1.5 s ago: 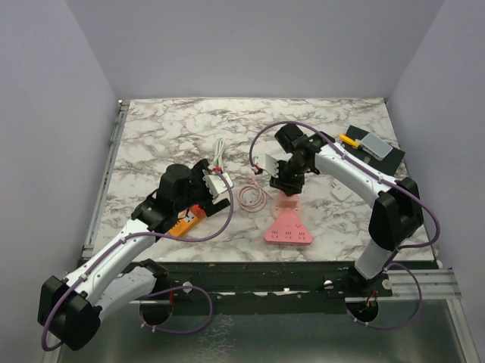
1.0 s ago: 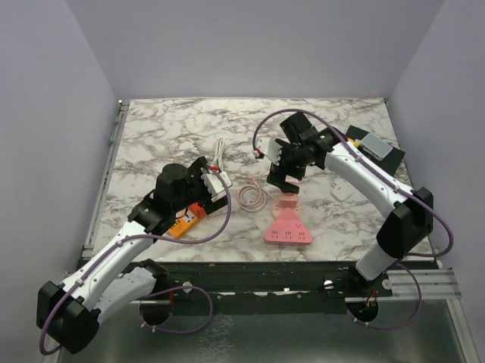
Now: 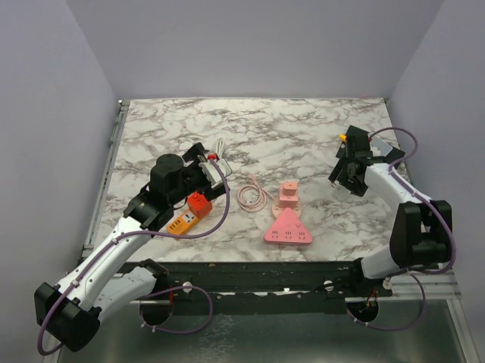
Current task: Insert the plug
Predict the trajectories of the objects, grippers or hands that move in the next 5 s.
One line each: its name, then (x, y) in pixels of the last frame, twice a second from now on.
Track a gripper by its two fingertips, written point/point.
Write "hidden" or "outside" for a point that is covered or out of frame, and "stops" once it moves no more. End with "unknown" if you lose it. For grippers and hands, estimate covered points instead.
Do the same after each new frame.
white plug adapter: (341, 191) (338, 184) (336, 177) (306, 169) (270, 163) (270, 163) (270, 163) (269, 162) (265, 158) (253, 158) (236, 177)
robot's left gripper: (210, 152)/(226, 178) (209, 150)/(226, 177) (209, 150)/(226, 176) (229, 145)/(241, 174) (240, 143)/(248, 174) (219, 142)/(233, 167) (215, 145)/(231, 169) (212, 142)/(229, 167) (210, 147)/(226, 172) (213, 145)/(220, 175) (226, 152)/(226, 185)
robot's right gripper: (335, 182)/(353, 192) (336, 189)/(350, 199) (335, 189)/(347, 196) (315, 156)/(323, 158) (282, 148)/(295, 148) (264, 151)/(286, 150) (258, 157)/(279, 153) (257, 164)/(275, 160) (255, 157)/(268, 155) (241, 156)/(249, 151) (227, 177)/(228, 168)

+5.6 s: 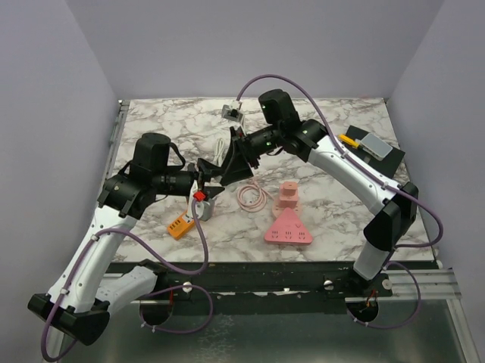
white plug adapter: (229, 181) (233, 183) (238, 185) (236, 183) (230, 163) (224, 142) (219, 145) (218, 152) (219, 163) (221, 154) hidden
robot's left gripper: (229, 172)/(226, 188) (228, 183)/(227, 187) (235, 189)/(234, 193) (239, 185)/(239, 189) (226, 153)/(235, 185) (212, 135)/(231, 165) (215, 133)/(231, 158) (219, 138)/(230, 160) (222, 144)/(230, 167) (222, 143)/(232, 176) (220, 157)/(231, 185)
robot's right gripper: (221, 182)/(219, 174) (226, 187)/(226, 171) (244, 187)/(247, 163) (240, 188)/(240, 185) (241, 176)/(242, 174) (228, 144)/(231, 143) (221, 150)/(224, 149) (221, 152)/(225, 150) (211, 155)/(221, 150) (218, 160)/(222, 158) (252, 199)/(255, 198)

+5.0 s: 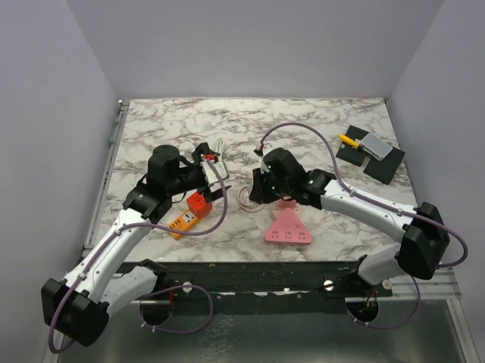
orange power strip: (186, 221) (186, 221) (186, 221) (186, 221) (186, 221) (192, 220) (212, 218) (246, 225) (244, 228) stops
red cube socket: (199, 203) (199, 203) (199, 203) (199, 203) (200, 204) (207, 205) (228, 208) (263, 222) stops
pink triangular power strip: (288, 230) (288, 230) (302, 225) (328, 216) (337, 213) stops
pink cube adapters on round socket: (288, 198) hidden hidden (322, 187) (327, 187) stops
coiled pink cable: (252, 197) (252, 197) (261, 194) (283, 189) (291, 188) stops
bundled white cable: (219, 157) (219, 157) (219, 157) (219, 157) (219, 157) (220, 158) (230, 163) (271, 180) (272, 183) stops
robot's left gripper: (221, 156)/(231, 185) (207, 167)/(220, 192) (202, 171)/(213, 197) (198, 178)/(208, 204) (193, 186)/(206, 208) (196, 198)/(204, 211) (229, 201)/(232, 217) (263, 213)/(262, 231) (250, 193)/(252, 222) (257, 169)/(266, 198) (267, 184)/(268, 204)
robot's right gripper: (251, 196)/(255, 195) (255, 213)/(258, 212) (277, 206)/(281, 206) (308, 194)/(312, 194) (297, 184)/(301, 183) (285, 176)/(289, 176) (291, 175)/(294, 175) (296, 172)/(300, 171) (290, 178)/(293, 177) (275, 187)/(276, 184) (271, 187)/(272, 184)

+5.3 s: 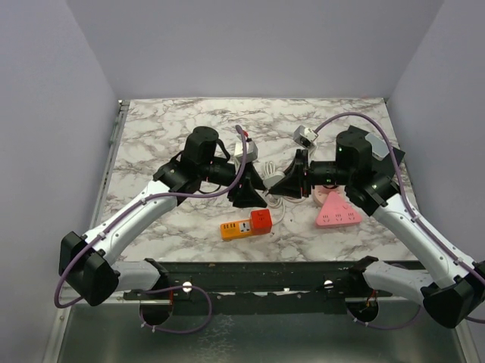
white plug adapter: (274, 180) (271, 182) (269, 182) (277, 178) (286, 175) (290, 174) (292, 174) (287, 177) (280, 179) (262, 177) (248, 194)
orange power strip: (243, 228) (243, 228) (243, 228) (243, 228) (243, 228) (243, 228) (243, 225) (237, 221) (233, 218) hidden (234, 218)
red cube socket: (261, 221) (261, 221) (261, 221) (261, 221) (261, 221) (261, 222) (260, 222) (254, 221) (249, 219) stops
bundled white cable: (273, 184) (273, 184) (273, 184) (273, 184) (273, 184) (273, 184) (273, 184) (274, 187) (276, 190) (274, 193) (274, 194)
robot's left gripper: (268, 190)/(268, 204) (269, 193)/(268, 202) (268, 197)/(267, 200) (257, 192)/(259, 218) (254, 207)/(255, 233) (258, 209)/(260, 235) (257, 214)/(254, 230) (250, 210)/(240, 224) (245, 195)/(231, 219) (221, 191)/(216, 215) (243, 206)/(239, 220)
robot's right gripper: (270, 189)/(270, 185) (266, 192)/(266, 189) (265, 192)/(266, 188) (272, 182)/(273, 178) (286, 179)/(288, 176) (291, 178)/(294, 175) (291, 179)/(294, 176) (286, 185)/(288, 183) (279, 186)/(281, 183) (264, 182)/(266, 179) (252, 201)/(254, 198)

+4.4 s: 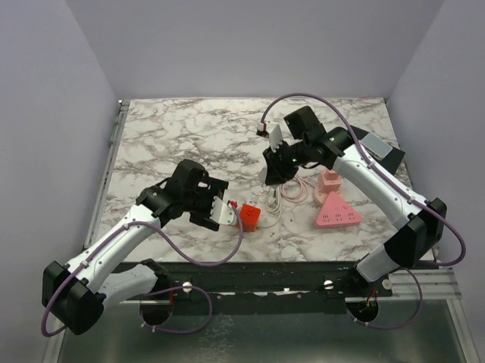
white plug adapter: (264, 175) (248, 194) (248, 200) (247, 203) stops
robot's left gripper: (221, 187)/(215, 214) (241, 202)/(237, 217) (244, 222)/(241, 229) (245, 225)/(243, 229) (244, 222)/(243, 226) (244, 222)/(244, 224) stops
robot's right gripper: (266, 182)/(268, 180) (252, 200)/(254, 197) (254, 208)/(256, 205) (251, 209)/(252, 206) stops

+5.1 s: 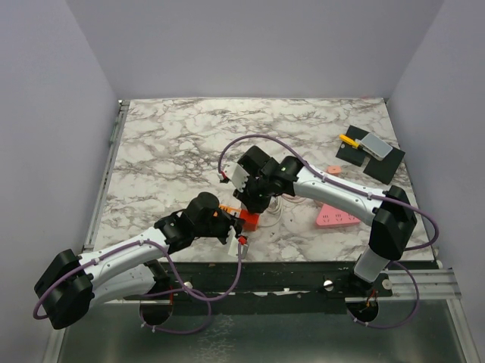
robot's right gripper: (250, 211)/(251, 207) (249, 212)/(251, 208) (249, 213)/(251, 209) (249, 213)/(250, 210) (248, 217)/(249, 213) (246, 224)/(251, 209) (246, 210)/(249, 204) (247, 207)/(248, 206) (250, 217)/(255, 205) (251, 218)/(256, 205) (251, 213)/(252, 210)

